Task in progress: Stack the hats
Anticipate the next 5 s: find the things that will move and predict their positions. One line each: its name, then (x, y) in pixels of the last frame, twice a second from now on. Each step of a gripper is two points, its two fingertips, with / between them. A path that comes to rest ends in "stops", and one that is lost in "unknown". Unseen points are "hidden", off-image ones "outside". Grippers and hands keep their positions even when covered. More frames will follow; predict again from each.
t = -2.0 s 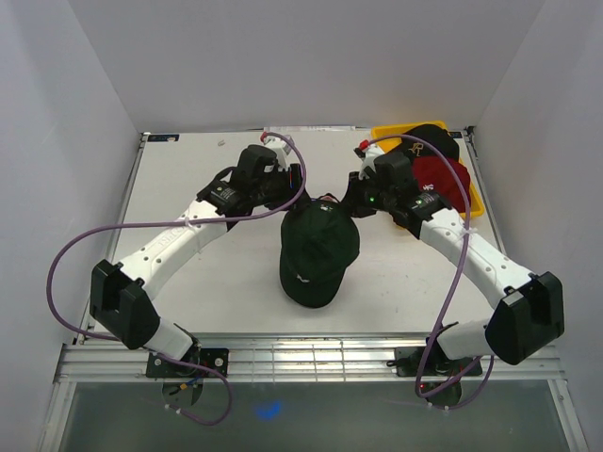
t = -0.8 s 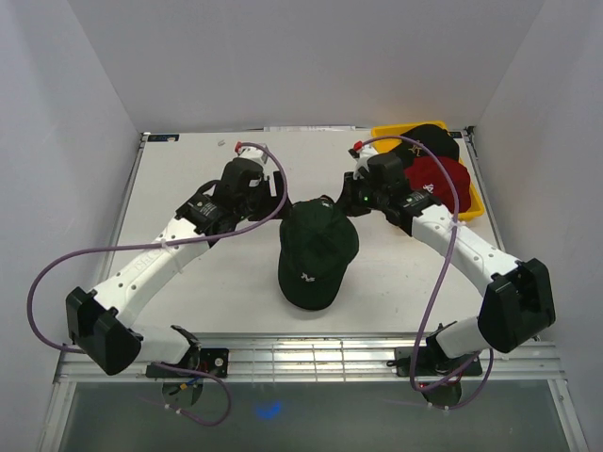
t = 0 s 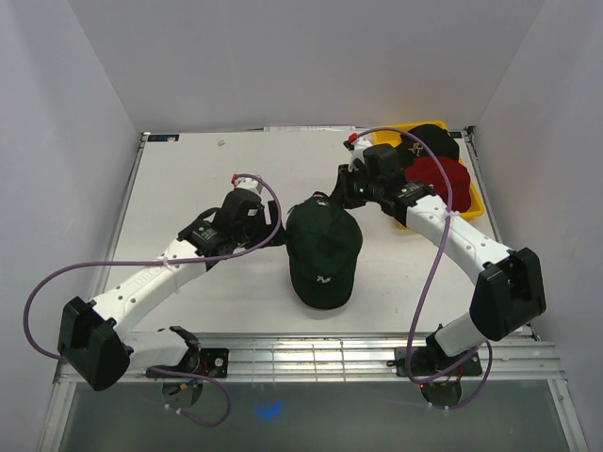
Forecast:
red LA cap: (431, 188) (431, 188) (431, 188) (431, 188) (431, 188) (430, 188) (431, 184) (439, 150) (430, 126) (394, 156) (356, 196)
robot's left gripper: (258, 236)/(285, 234) (246, 230)/(276, 228) (244, 223)/(275, 221) (251, 206)/(282, 205) (258, 212)/(289, 212) (258, 211)/(288, 211) (257, 211)/(288, 212) (255, 214)/(285, 214) (251, 211)/(282, 210) (248, 191)/(281, 185) (240, 186)/(272, 176)
robot's right gripper: (331, 198)/(333, 197) (327, 188)/(338, 186) (331, 181)/(345, 179) (426, 152)/(444, 160) (459, 163)/(474, 177) (453, 167)/(464, 178) (456, 163)/(459, 166) (465, 122)/(467, 125) (461, 85)/(464, 87) (417, 133)/(419, 134) (369, 146)/(371, 146)

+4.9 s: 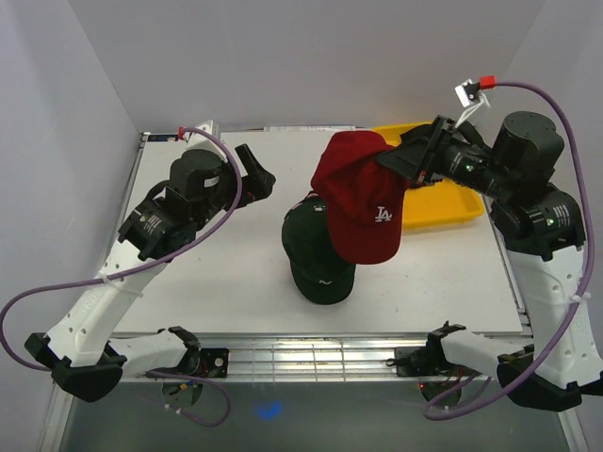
red LA cap: (361, 196) (336, 199) (331, 215) (319, 239) (321, 243) (323, 250) stops
robot's left gripper: (241, 186)/(272, 177) (220, 183)/(251, 169) (211, 178)/(242, 162) (215, 182)/(246, 167) (228, 190)/(259, 177) (254, 211)/(285, 204) (263, 215)/(292, 209) stops
robot's right gripper: (379, 155)/(382, 155) (343, 159)/(347, 159) (335, 189)/(339, 189) (322, 207)/(326, 207) (318, 216)/(322, 216) (324, 232)/(328, 231) (321, 238)/(331, 237) (319, 236)/(337, 233) (323, 199)/(342, 198) (330, 194)/(346, 193) (327, 196)/(340, 195)

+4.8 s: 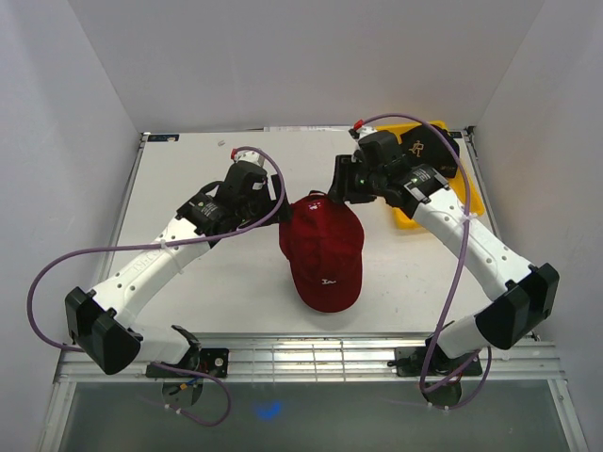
robot's right gripper: (329, 195)/(344, 194) (333, 195)/(335, 195) (337, 196)/(337, 196) (339, 196)/(339, 196) (338, 197)/(338, 197) (340, 193)/(349, 193) (348, 190)/(364, 190) (340, 214)/(351, 214) (347, 212)/(349, 212) stops

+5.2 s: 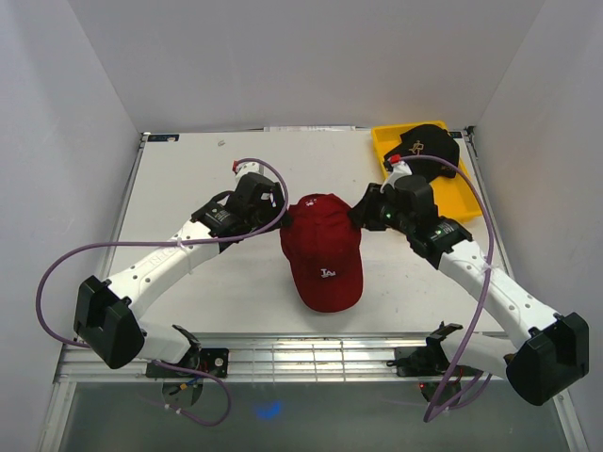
robot's left gripper: (262, 223)/(287, 217) (257, 222)/(287, 216) (257, 221)/(287, 217) (259, 216)/(290, 212) (262, 216)/(292, 212) (264, 209)/(295, 205) (263, 206)/(294, 202) (263, 206)/(294, 203) (262, 206)/(293, 203) (259, 197)/(290, 196) (264, 194)/(296, 194)
robot's right gripper: (349, 213)/(355, 214) (351, 218)/(366, 219) (349, 217)/(365, 218) (338, 207)/(354, 208) (336, 203)/(350, 205) (338, 208)/(353, 209) (341, 195)/(353, 196) (340, 201)/(348, 202) (351, 197)/(365, 200) (420, 150)/(436, 161) (429, 139)/(446, 155)

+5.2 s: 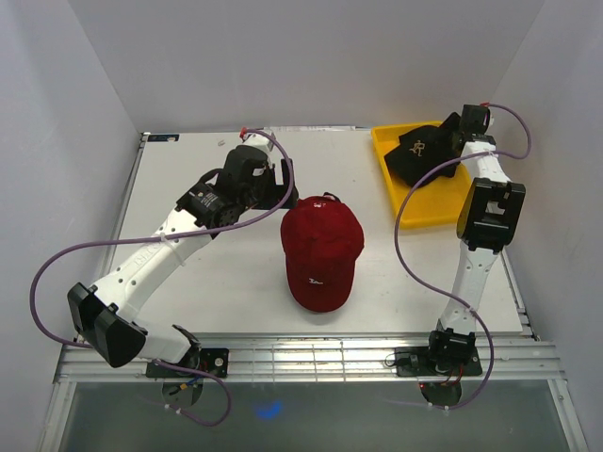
black cap with gold logo: (422, 156) (420, 149) (434, 146) (424, 175) (425, 175) (425, 176) (430, 172) (446, 153) (424, 153) (396, 162) (345, 206)
robot's left gripper: (264, 192)/(296, 193) (266, 194)/(297, 195) (266, 194)/(297, 195) (264, 194)/(296, 195) (264, 194)/(296, 194) (264, 193)/(295, 195) (264, 194)/(295, 195) (263, 194)/(295, 195) (263, 180)/(296, 179) (264, 171)/(296, 166) (252, 169)/(283, 162)
robot's right gripper: (430, 141)/(445, 155) (440, 144)/(440, 145) (448, 132)/(448, 132) (432, 165)/(443, 176) (452, 127)/(468, 141) (440, 146)/(454, 158) (446, 148)/(448, 149) (460, 108)/(462, 110) (458, 86)/(460, 87) (400, 118)/(402, 118) (341, 164)/(343, 164)

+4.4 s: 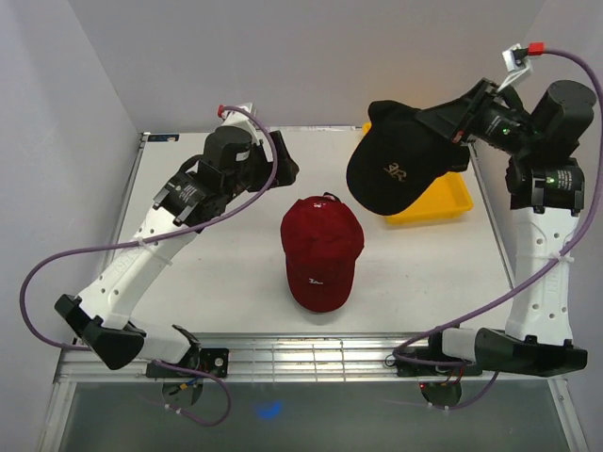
black cap with gold logo: (403, 156) (348, 201) (325, 237) (324, 235) (322, 240) (321, 242) (320, 242) (320, 246) (320, 248) (320, 251) (320, 253)
robot's left gripper: (263, 171)/(296, 167) (253, 169)/(284, 162) (251, 175)/(282, 167) (255, 191)/(285, 183) (255, 223)/(282, 216) (264, 245)/(286, 240) (268, 268)/(285, 265) (274, 277)/(289, 274) (273, 275)/(287, 272) (272, 257)/(283, 255) (286, 258)/(296, 257)
robot's right gripper: (417, 112)/(418, 113) (347, 158)/(348, 158) (313, 193)/(315, 192) (308, 194)/(310, 193) (307, 197)/(309, 196) (307, 196)/(310, 195) (306, 198)/(310, 196) (305, 203)/(311, 201) (304, 213)/(315, 207) (301, 218)/(315, 210) (300, 219)/(315, 210)

